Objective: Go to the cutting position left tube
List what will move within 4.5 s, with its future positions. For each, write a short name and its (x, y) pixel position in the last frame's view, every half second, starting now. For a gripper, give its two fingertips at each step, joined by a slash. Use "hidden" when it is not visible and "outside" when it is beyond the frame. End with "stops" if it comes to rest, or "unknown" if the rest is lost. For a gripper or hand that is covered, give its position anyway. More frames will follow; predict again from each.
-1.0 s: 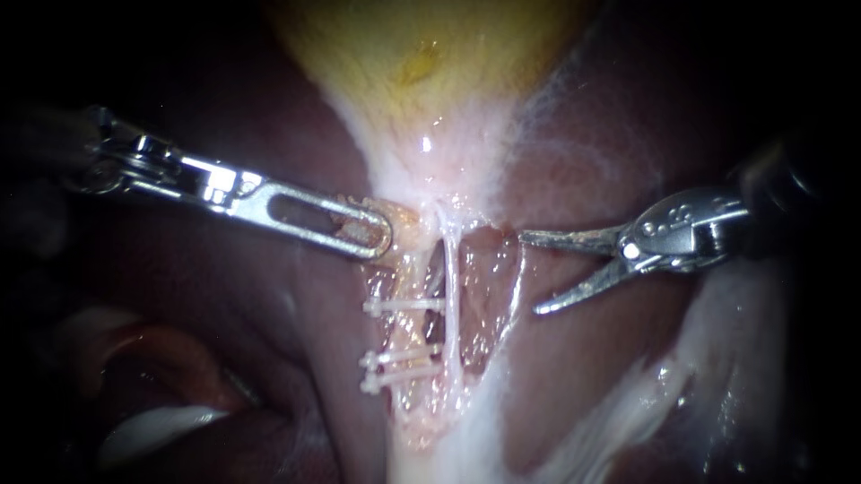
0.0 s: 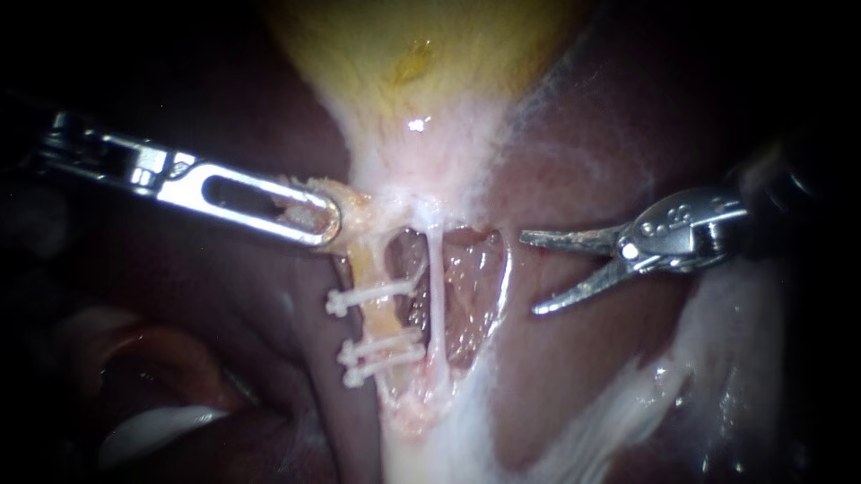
yellowish tube with white clips: (381, 316) (381, 316) (382, 317) (382, 319) (382, 320) (380, 321) (377, 321) (373, 321) (368, 319) (362, 317)
left gripper: (339, 225)/(335, 211) (342, 226)/(336, 212) (346, 227)/(340, 214) (346, 230)/(341, 217) (347, 232)/(342, 219) (348, 232)/(343, 218) (349, 231)/(344, 217) (354, 228)/(349, 214) (359, 222)/(353, 209) (362, 219)/(357, 206)
right gripper: (519, 237)/(533, 312) (495, 251)/(506, 324) (445, 270)/(448, 344) (415, 293)/(411, 360) (403, 304)/(394, 364) (391, 309)/(374, 366) (378, 313)/(353, 369) (356, 312)/(331, 369) (326, 309)/(314, 369) (301, 307)/(304, 370)

